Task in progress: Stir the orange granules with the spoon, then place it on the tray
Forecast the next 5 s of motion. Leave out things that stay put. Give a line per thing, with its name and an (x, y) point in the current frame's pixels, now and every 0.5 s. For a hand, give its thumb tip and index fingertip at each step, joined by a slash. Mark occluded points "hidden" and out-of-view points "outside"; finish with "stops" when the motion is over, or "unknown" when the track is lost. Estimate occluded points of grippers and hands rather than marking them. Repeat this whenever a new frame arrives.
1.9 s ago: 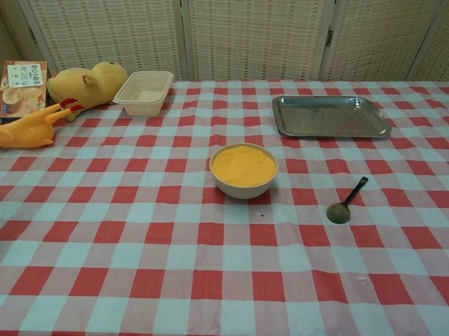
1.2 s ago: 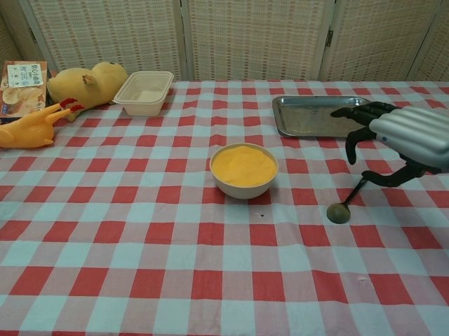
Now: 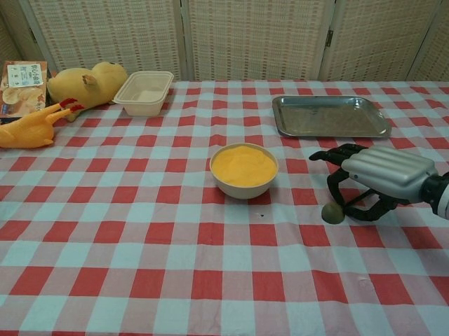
dark metal spoon: (348, 205) (347, 203) (337, 175) (312, 149) (273, 147) (256, 155) (250, 158) stops
right robot hand: (346, 211)/(342, 205) (344, 207)/(342, 202) (334, 179)/(332, 173) (309, 153)/(308, 146) (271, 148)/(266, 139) (252, 153)/(237, 133) (269, 148)/(259, 134) (285, 147)/(281, 140) (286, 151)/(281, 143) (284, 152)/(281, 145) (281, 153)/(280, 146)

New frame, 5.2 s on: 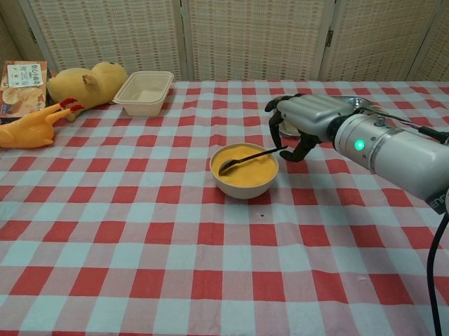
dark metal spoon: (250, 158) (249, 156) (249, 157) (248, 156) (247, 156) (246, 156) (245, 154) (245, 148) (247, 144) (252, 150) (252, 145)
right robot hand: (281, 153)/(279, 147) (281, 148)/(279, 146) (280, 148)/(278, 146) (279, 149)/(277, 146) (278, 149)/(276, 146) (278, 148)/(276, 144) (277, 146)/(275, 143) (276, 138)/(274, 135) (277, 130)/(274, 126) (284, 136)/(281, 132) (284, 132)/(281, 129)

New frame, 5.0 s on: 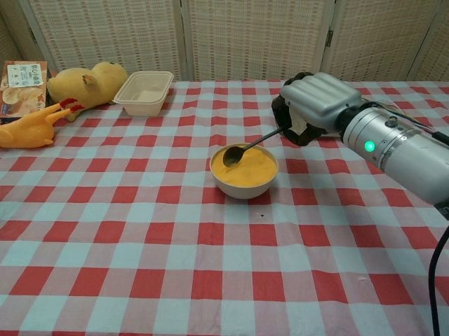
dark metal spoon: (252, 145) (251, 151) (260, 148) (270, 155) (262, 156) (256, 148) (269, 160) (263, 158) (258, 146) (256, 142) (259, 147)
right robot hand: (284, 132)/(281, 128) (283, 140)/(281, 136) (294, 134)/(292, 130) (304, 140)/(302, 137) (294, 141)/(292, 137) (291, 136)/(289, 132) (304, 148)/(302, 144) (297, 145)/(295, 141) (293, 135)/(291, 130) (292, 132)/(290, 127) (295, 136)/(293, 131)

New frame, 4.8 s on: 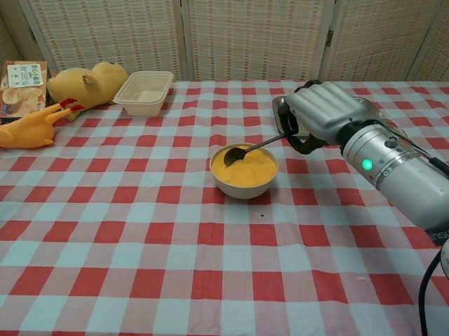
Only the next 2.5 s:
dark metal spoon: (255, 147) (264, 146) (263, 139) (307, 111) (331, 106) (328, 123)
right robot hand: (290, 138)/(287, 133) (302, 134)/(299, 129) (298, 125)/(295, 120) (340, 109)/(338, 102) (364, 103)/(361, 87) (362, 109)/(356, 80)

